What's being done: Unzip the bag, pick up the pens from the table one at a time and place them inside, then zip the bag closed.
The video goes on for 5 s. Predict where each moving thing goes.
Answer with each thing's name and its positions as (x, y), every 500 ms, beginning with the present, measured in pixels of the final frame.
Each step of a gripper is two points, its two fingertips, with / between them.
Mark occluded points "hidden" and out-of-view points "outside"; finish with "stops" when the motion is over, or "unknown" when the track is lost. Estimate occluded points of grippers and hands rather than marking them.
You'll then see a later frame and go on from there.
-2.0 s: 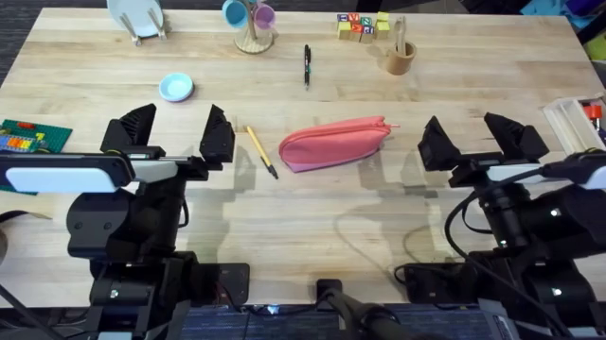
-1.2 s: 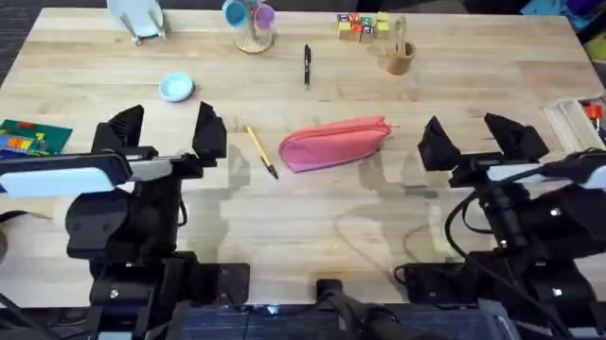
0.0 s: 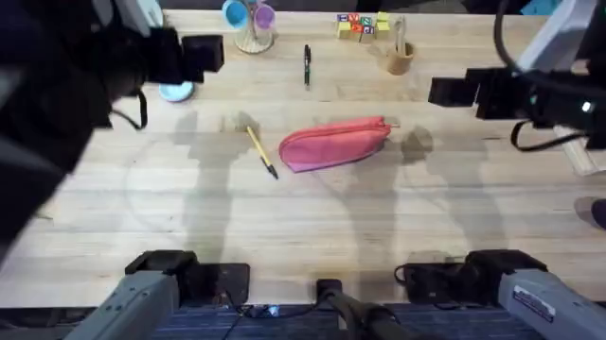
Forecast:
robot's left gripper: (142, 34)/(204, 40) (183, 38)/(235, 56) (243, 78)/(264, 126) (262, 75)/(274, 131) (268, 70)/(280, 128) (282, 89)/(290, 137) (291, 122)/(295, 155) (303, 133)/(306, 164) (305, 138)/(306, 154) (306, 145)/(306, 145) (306, 144)/(306, 144)
robot's right gripper: (439, 88)/(490, 88) (442, 79)/(494, 79) (442, 81)/(494, 78) (442, 81)/(494, 78) (442, 81)/(494, 78) (442, 81)/(494, 78) (442, 81)/(494, 78) (442, 81)/(494, 78) (442, 81)/(494, 78) (441, 81)/(494, 78) (412, 81)/(453, 80)

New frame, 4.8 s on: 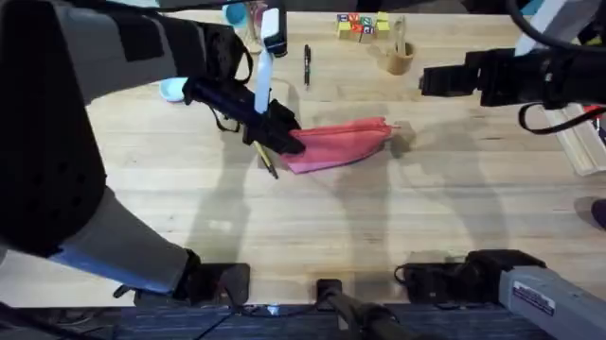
robot's right gripper: (425, 81)/(472, 78) (408, 75)/(443, 88) (412, 95)/(449, 113) (400, 112)/(436, 129) (381, 108)/(403, 129) (379, 104)/(395, 127) (367, 107)/(385, 127) (378, 119)/(379, 119) (378, 119)/(379, 119) (379, 104)/(379, 104) (343, 98)/(343, 98)

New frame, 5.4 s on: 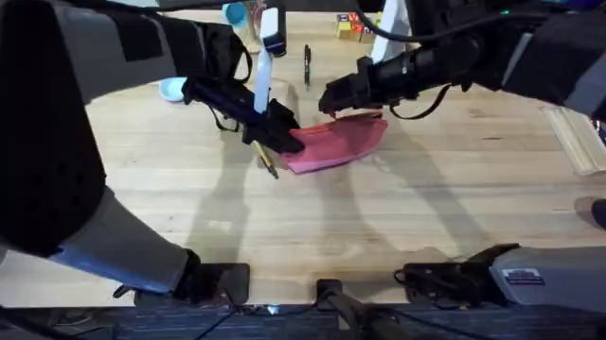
robot's left gripper: (306, 143)/(306, 144) (306, 143)/(306, 144) (306, 143)/(306, 144) (306, 144)/(306, 144) (302, 144)/(302, 144) (303, 144)/(303, 144) (295, 140)/(297, 150) (294, 131)/(298, 160) (290, 113)/(295, 143) (258, 95)/(271, 122) (252, 82)/(260, 126)
robot's right gripper: (322, 104)/(322, 104) (319, 106)/(319, 106) (305, 110)/(305, 110) (283, 117)/(283, 117) (276, 118)/(310, 109) (299, 104)/(338, 103) (323, 97)/(364, 97) (333, 74)/(378, 75) (335, 77)/(380, 74) (337, 85)/(381, 76) (340, 82)/(386, 71)

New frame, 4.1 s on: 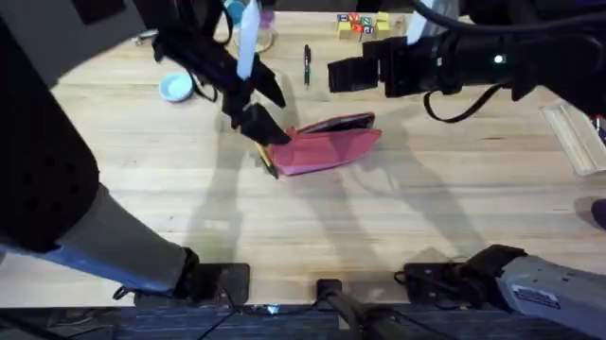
robot's left gripper: (286, 106)/(291, 137) (257, 98)/(268, 126) (250, 83)/(258, 132) (247, 128)/(254, 190) (252, 132)/(259, 192) (250, 132)/(258, 192) (240, 132)/(248, 191) stops
robot's right gripper: (335, 79)/(380, 73) (338, 85)/(382, 75) (340, 81)/(386, 71) (345, 79)/(391, 64) (347, 90)/(376, 31) (345, 110)/(351, 43) (345, 112)/(345, 111) (346, 116)/(346, 116) (348, 103)/(348, 103) (343, 123)/(343, 123) (335, 125)/(335, 125)

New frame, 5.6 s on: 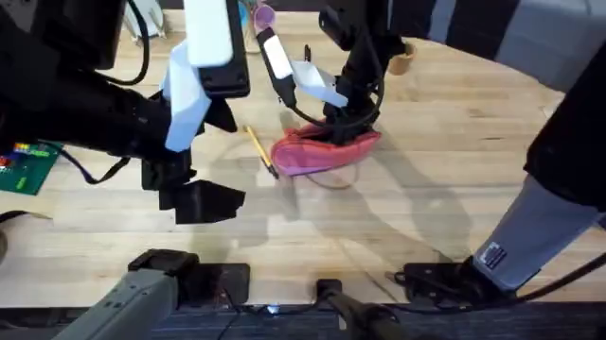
robot's left gripper: (237, 131)/(245, 190) (237, 131)/(245, 190) (237, 131)/(245, 190) (237, 131)/(245, 190) (237, 131)/(245, 190) (235, 109)/(251, 166) (212, 75)/(263, 85) (215, 101)/(256, 63) (208, 106)/(245, 61) (219, 134)/(254, 100) (238, 144)/(273, 120)
robot's right gripper: (331, 140)/(331, 140) (340, 158)/(325, 125) (342, 159)/(327, 126) (355, 141)/(338, 96) (384, 123)/(389, 71) (387, 120)/(401, 73) (390, 120)/(403, 71) stops

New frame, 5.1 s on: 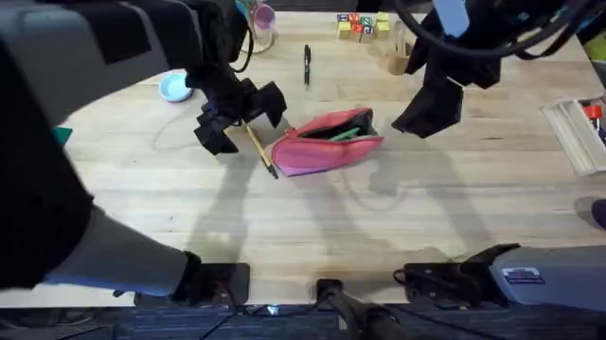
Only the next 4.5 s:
yellow pen with black tip: (262, 152) (262, 152) (263, 152) (263, 152) (258, 140) (258, 95) (275, 65) (306, 74) (332, 115) (334, 132)
robot's left gripper: (237, 147)/(271, 124) (236, 152)/(272, 133) (247, 146)/(268, 136) (258, 140)/(259, 140) (254, 129)/(254, 129) (253, 65)/(253, 65) (288, 19)/(288, 19) (334, 38)/(334, 38) (368, 93)/(368, 93) (364, 118)/(364, 118)
robot's right gripper: (393, 120)/(405, 70) (393, 120)/(404, 69) (394, 120)/(403, 69) (394, 120)/(403, 69) (397, 125)/(406, 75) (418, 128)/(441, 73) (443, 183)/(471, 123) (443, 209)/(479, 156) (438, 206)/(474, 153) (437, 202)/(473, 148)

